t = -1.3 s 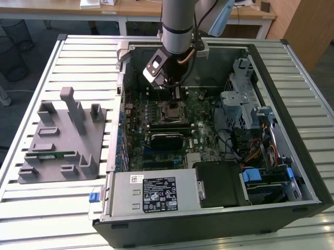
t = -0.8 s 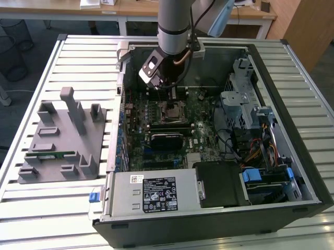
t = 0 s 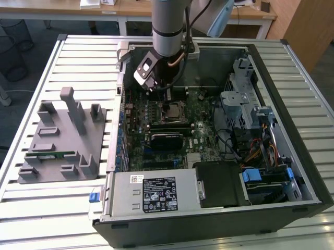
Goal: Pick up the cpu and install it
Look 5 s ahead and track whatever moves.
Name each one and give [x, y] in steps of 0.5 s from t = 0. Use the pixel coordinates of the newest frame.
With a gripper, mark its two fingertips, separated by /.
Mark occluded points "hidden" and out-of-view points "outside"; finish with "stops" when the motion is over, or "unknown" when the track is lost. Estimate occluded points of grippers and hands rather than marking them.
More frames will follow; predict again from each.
robot gripper: [165, 111]/[165, 108] [166, 111]/[166, 108] [167, 112]/[167, 109] [168, 112]/[168, 109] [169, 113]/[169, 110] [170, 113]/[170, 110] [170, 111]/[170, 108] [170, 109]/[170, 105] [170, 105]/[170, 102] [172, 105]/[172, 102] [174, 105]/[174, 102]

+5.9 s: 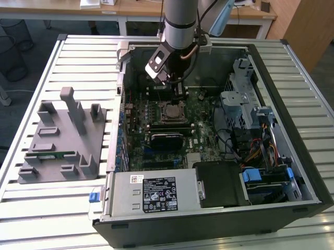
robot gripper: [175, 105]/[175, 102] [176, 104]/[175, 100] [176, 101]/[175, 97] [176, 96]/[176, 93] [176, 92]/[176, 89] [177, 89]/[176, 86] [177, 87]/[176, 83] stops

